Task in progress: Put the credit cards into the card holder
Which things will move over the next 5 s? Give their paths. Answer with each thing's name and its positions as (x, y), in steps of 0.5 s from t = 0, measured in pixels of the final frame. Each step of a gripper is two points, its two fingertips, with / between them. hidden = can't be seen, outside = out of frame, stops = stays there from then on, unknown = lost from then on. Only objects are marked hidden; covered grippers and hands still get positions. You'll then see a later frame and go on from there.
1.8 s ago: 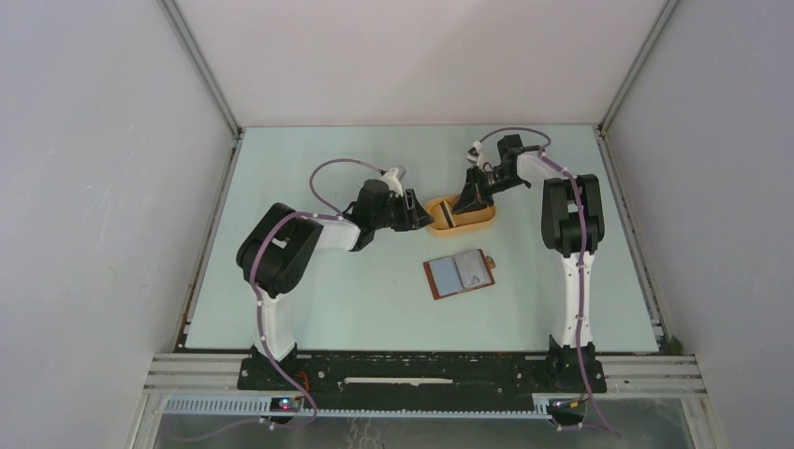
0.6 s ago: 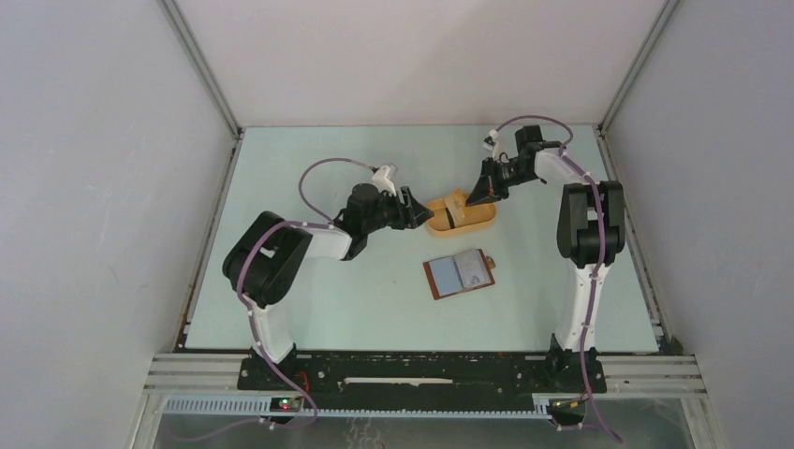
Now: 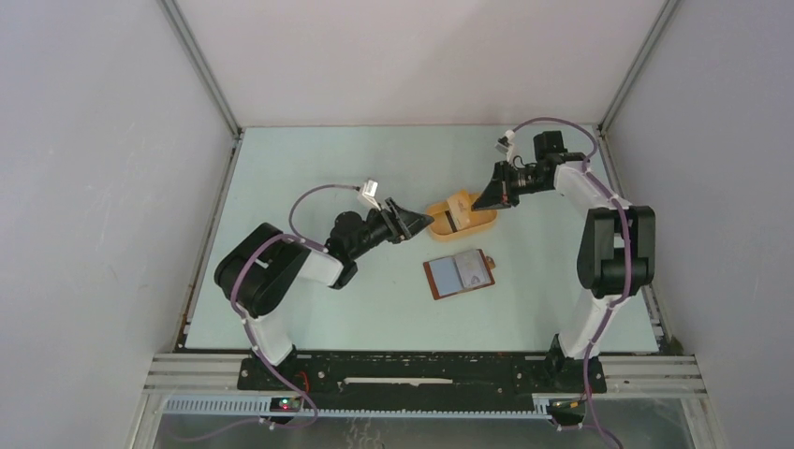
orange credit card: (460, 211) (459, 219) (454, 216) (451, 236) (448, 257) (446, 273) stops
robot's left gripper: (423, 220)/(432, 218) (443, 219)/(448, 216) (449, 212)/(449, 212) (430, 256)/(430, 256) (436, 270)/(436, 270) (441, 268)/(441, 268) stops
robot's right gripper: (473, 208)/(473, 208) (471, 215)/(471, 215) (465, 214)/(465, 214) (477, 245)/(484, 236) (479, 266)/(483, 262) stops

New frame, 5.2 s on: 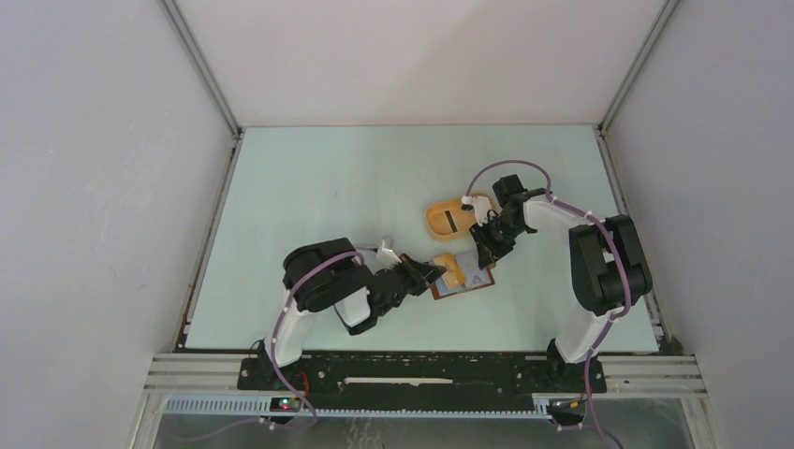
orange credit card: (449, 270) (451, 271) (454, 272) (456, 273) (457, 274) (460, 274) (466, 274) hidden hidden hidden hidden
robot's left gripper: (445, 268)/(445, 268) (445, 269)/(445, 269) (447, 269)/(447, 269) (452, 270)/(452, 270) (451, 272)/(451, 272) (455, 271)/(455, 271) (461, 271)/(462, 271) (462, 272)/(464, 270) stops
robot's right gripper: (481, 267)/(485, 264) (481, 267)/(485, 264) (481, 267)/(484, 264) (480, 267)/(484, 264) (480, 267)/(485, 264) (480, 267)/(485, 264) (479, 265)/(485, 260) (471, 271)/(471, 271) (454, 295)/(454, 295) (455, 286)/(455, 286) (465, 278)/(465, 278)

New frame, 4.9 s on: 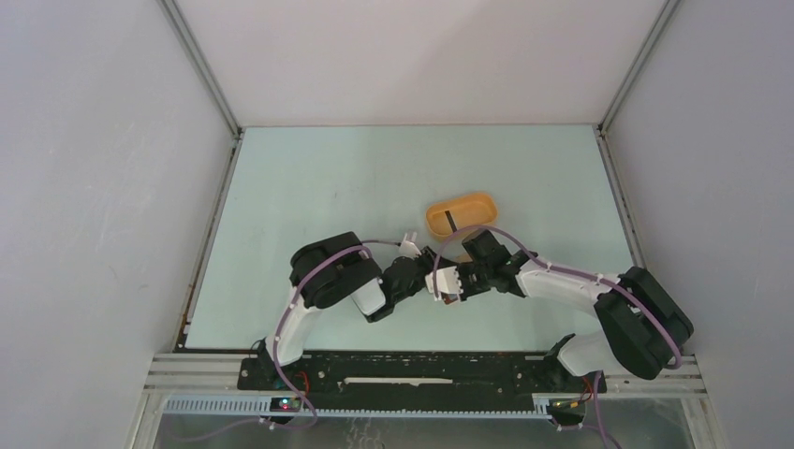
robot's left gripper: (465, 271)/(467, 268) (464, 272)/(468, 268) (459, 272)/(462, 269) (442, 261)/(448, 260) (408, 252)/(417, 254) (368, 229)/(397, 240) (417, 279)/(436, 276) (435, 285)/(450, 275) (431, 282)/(448, 274) (409, 243)/(429, 245) (402, 217)/(422, 219)
robot's right gripper: (462, 280)/(462, 280) (473, 273)/(473, 273) (484, 271)/(484, 269) (475, 267)/(477, 254) (477, 270)/(478, 267) (496, 236)/(517, 213) (496, 265)/(512, 255) (499, 265)/(511, 260) (498, 268)/(507, 265) (506, 244)/(519, 236) (451, 206)/(465, 203)

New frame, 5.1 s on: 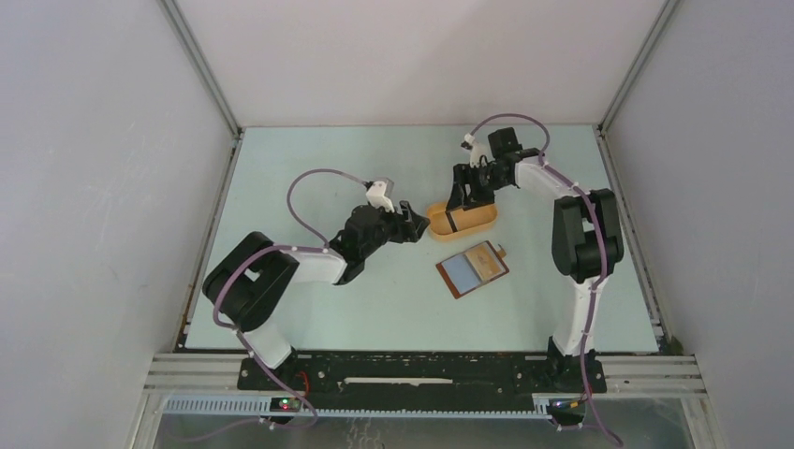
robot's left gripper: (408, 217)/(427, 220) (419, 217)/(434, 218) (426, 221)/(435, 222) (427, 223)/(431, 223) (428, 222)/(430, 223) (429, 220)/(429, 220) (428, 219)/(428, 219) (429, 218)/(429, 218) stops
robot's right gripper: (448, 209)/(463, 208) (444, 219)/(460, 219) (441, 218)/(455, 219) (432, 219)/(444, 223) (439, 218)/(452, 220) (442, 221)/(456, 222) (437, 220)/(450, 224) (433, 218)/(445, 223) stops

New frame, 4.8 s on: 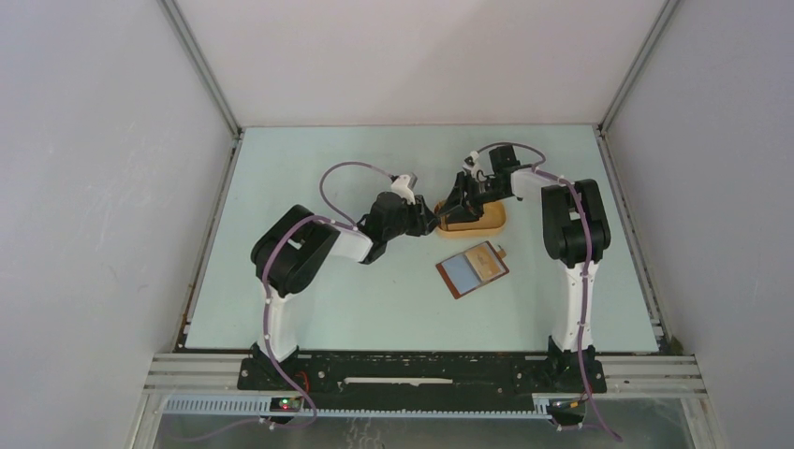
orange credit card: (448, 218) (450, 218) (453, 217) (459, 216) (467, 207) (470, 227) (469, 233) (469, 234) (469, 239) (469, 243) (471, 247)
robot's left gripper: (434, 220)/(441, 221) (437, 222)/(444, 223) (437, 222)/(444, 223) (433, 222)/(442, 224) (416, 227)/(427, 230) (441, 241)/(448, 251) (458, 249)/(462, 260) (465, 250)/(465, 250) (461, 254)/(461, 254) (461, 258)/(461, 258) (436, 262)/(441, 267)
robot's right gripper: (437, 215)/(445, 222) (438, 214)/(443, 219) (447, 217)/(448, 218) (456, 220)/(456, 220) (471, 206)/(471, 206) (471, 228)/(471, 228) (468, 234)/(468, 234) (468, 235)/(467, 234) (471, 241)/(470, 233) (471, 238)/(471, 234) (472, 234)/(472, 234)

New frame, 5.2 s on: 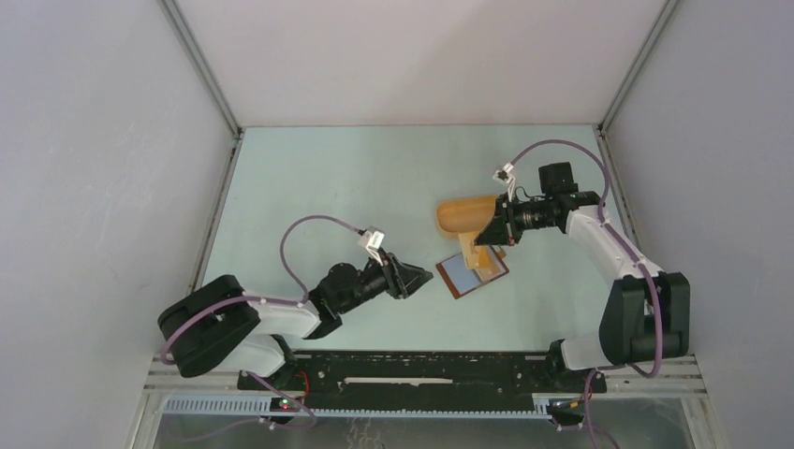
orange credit card: (473, 251) (481, 262) (481, 263) stops
robot's left gripper: (425, 270)/(431, 273) (434, 279)/(441, 279) (439, 281)/(447, 280) (440, 283)/(447, 282) (443, 281)/(449, 280) stops
robot's right gripper: (476, 241)/(476, 241) (483, 254)/(483, 254) (482, 254)/(482, 254) (480, 254)/(480, 254) (479, 256)/(479, 256) (478, 258)/(478, 258) (473, 258)/(473, 258) (477, 258)/(477, 258) (476, 262)/(476, 262) (470, 262)/(470, 262) (469, 261)/(475, 262)

